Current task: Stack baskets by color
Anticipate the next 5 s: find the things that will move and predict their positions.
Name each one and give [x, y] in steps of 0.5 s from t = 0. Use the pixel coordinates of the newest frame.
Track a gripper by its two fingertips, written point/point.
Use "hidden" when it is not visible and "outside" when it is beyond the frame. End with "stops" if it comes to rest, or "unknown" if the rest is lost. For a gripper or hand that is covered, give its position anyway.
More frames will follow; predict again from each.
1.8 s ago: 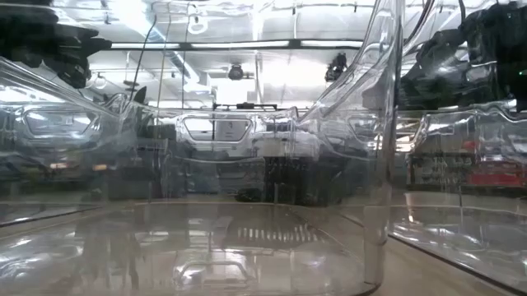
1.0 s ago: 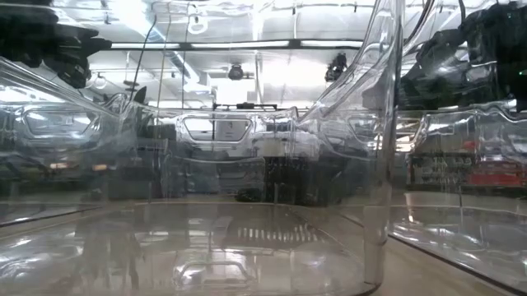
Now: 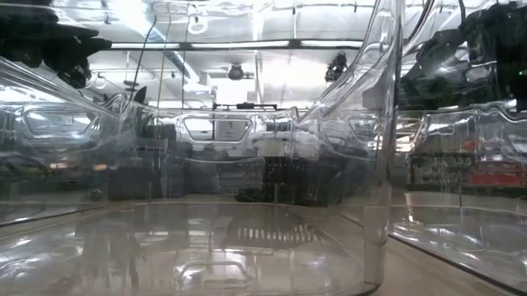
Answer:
robot's right gripper: [367, 95]/[366, 103] [367, 96]/[366, 103] [365, 17]/[358, 37] [356, 2]/[348, 22] [386, 36]/[372, 59] [389, 41]/[377, 62] [348, 17]/[336, 42] [281, 6]/[276, 30] [226, 32]/[225, 48] [234, 95]/[235, 102] [238, 128]/[241, 131]

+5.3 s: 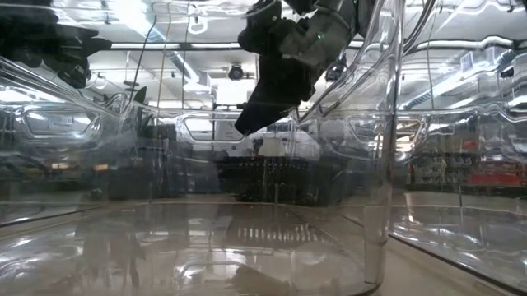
clear plastic bin: [202, 148] [198, 146] [191, 142] [180, 124] [179, 99] [191, 65] [226, 33] [292, 17] [369, 21] [419, 43] [424, 61]
robot's right gripper: [239, 128]/[242, 133] [242, 134]/[244, 136] [244, 133]/[244, 133] [239, 106]/[239, 106] [237, 91]/[237, 91] [248, 55]/[248, 55] [270, 25]/[270, 25] outside outside [394, 10]/[394, 10] [394, 48]/[394, 48]

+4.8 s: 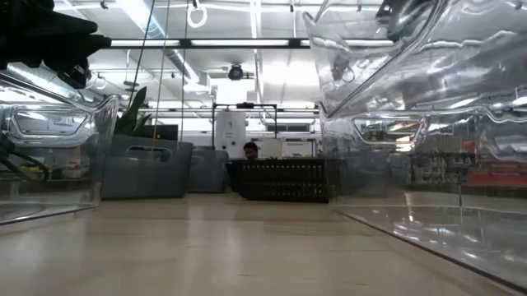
clear plastic bin: [424, 58] [424, 65] [424, 73] [425, 88] [426, 102] stops
clear plastic bin: [441, 152] [433, 155] [428, 155] stops
robot's left gripper: [108, 40]/[97, 29] [108, 40]/[97, 29] [108, 40]/[97, 29] [108, 41]/[97, 29] [108, 41]/[97, 29] [108, 41]/[97, 29] [107, 35]/[97, 21] [115, 44]/[107, 30] [122, 48]/[115, 33] [127, 28]/[122, 10] outside
robot's right gripper: [395, 39]/[395, 40] [393, 49]/[393, 50] [386, 53]/[385, 56] [388, 51]/[386, 59] outside/[341, 6] outside outside outside outside outside outside

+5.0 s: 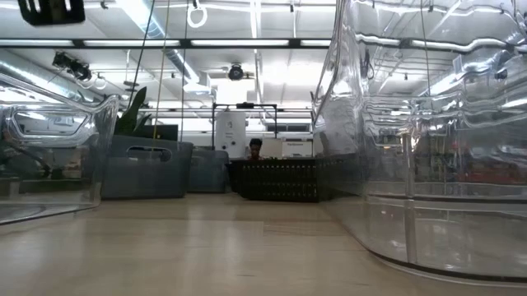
clear plastic bin: [49, 150] [49, 150] [49, 150] [49, 150] [49, 150] [49, 150] [49, 150] [66, 128] [130, 53] [221, 6] [278, 13]
robot's left gripper: outside [57, 1]/outside outside outside [59, 76]/[50, 75] [52, 119]/[32, 116] [39, 157]/[28, 157] [45, 139]/[45, 139] [106, 46]/[106, 46] outside outside

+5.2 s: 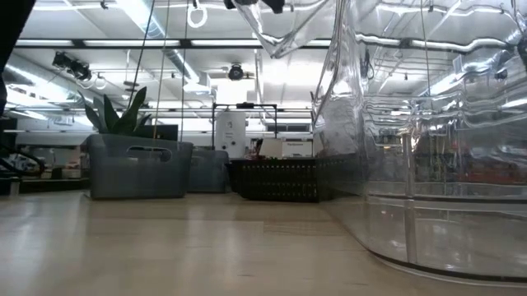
clear plastic bin: [427, 105] [427, 105] [373, 116] [319, 127] [270, 134] [239, 126] [222, 125] [215, 127] [208, 130] [203, 130] [202, 130]
clear plastic bin: [428, 155] [428, 155] [374, 163] [319, 170] [269, 176] [237, 174] [221, 173] [215, 173] [208, 173] [203, 173] [202, 173]
clear plastic bin: [292, 18] [313, 25] [288, 26] [263, 28] [241, 29] [234, 29] [229, 29] [227, 29] [219, 32] [209, 53] [206, 73]
robot's left gripper: [284, 6]/[284, 6] [294, 21]/[294, 21] [288, 41]/[289, 40] [245, 46]/[245, 46] [261, 31]/[260, 31] [297, 11]/[297, 11] [310, 9]/[299, 7] [307, 4]/[307, 4] outside [296, 32]/[294, 29] [281, 62]/[269, 44]

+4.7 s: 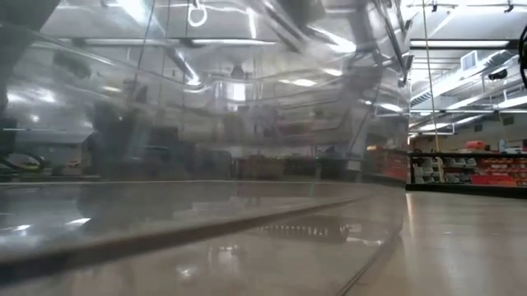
clear plastic bin: [206, 66] [206, 78] [206, 82] stops
gray plastic basket: [138, 167] [138, 167] [138, 167] [138, 167] [138, 167] [138, 167] [138, 167] [138, 167] [135, 164] [148, 149] [173, 128]
robot's left gripper: [298, 46]/[289, 33] [251, 71]/[240, 60] [253, 50]/[250, 44] [255, 57]/[255, 55] outside [166, 56]/[166, 56] [138, 121]/[152, 118] [143, 157]/[154, 159] [118, 176]/[119, 176] [96, 75]/[96, 74] [163, 71]/[163, 71]

